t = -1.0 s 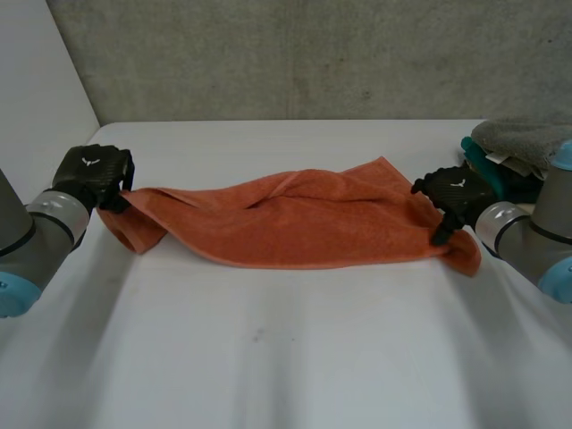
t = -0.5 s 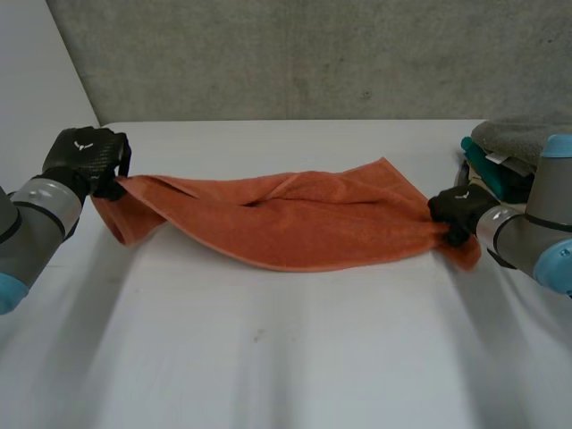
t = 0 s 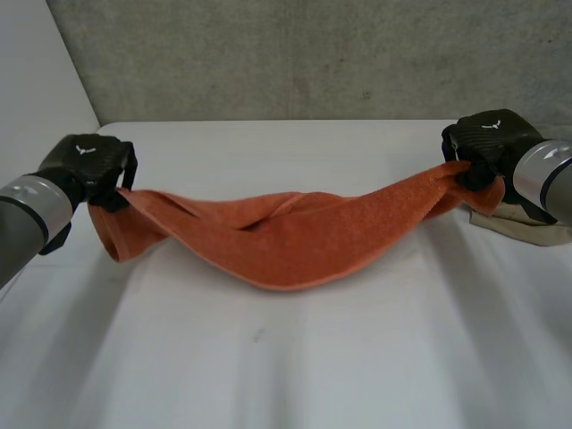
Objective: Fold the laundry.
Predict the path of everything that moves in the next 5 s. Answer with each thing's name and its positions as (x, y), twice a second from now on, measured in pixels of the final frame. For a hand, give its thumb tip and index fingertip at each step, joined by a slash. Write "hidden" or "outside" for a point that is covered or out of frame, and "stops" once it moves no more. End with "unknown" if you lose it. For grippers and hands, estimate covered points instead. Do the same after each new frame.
orange towel: (291, 229) (288, 238) (290, 240) (286, 237) (277, 161) (281, 134) (256, 65) (265, 120) (274, 176) (281, 196) (286, 204)
left robot hand: (122, 204)/(126, 188) (132, 223)/(139, 197) (144, 225)/(152, 202) (146, 193)/(156, 179) (88, 62)/(90, 47) (99, 73)/(102, 64) (70, 26)/(71, 20) (87, 79)/(87, 70) (105, 131)/(103, 120) (98, 184)/(103, 171) (91, 216)/(100, 201)
right robot hand: (460, 179)/(451, 162) (422, 205)/(413, 185) (425, 213)/(416, 194) (444, 198)/(434, 179) (497, 114)/(484, 94) (451, 93)/(443, 71) (444, 94)/(434, 65) (444, 174)/(425, 137) (444, 254)/(416, 209) (459, 256)/(439, 229) (470, 246)/(459, 233)

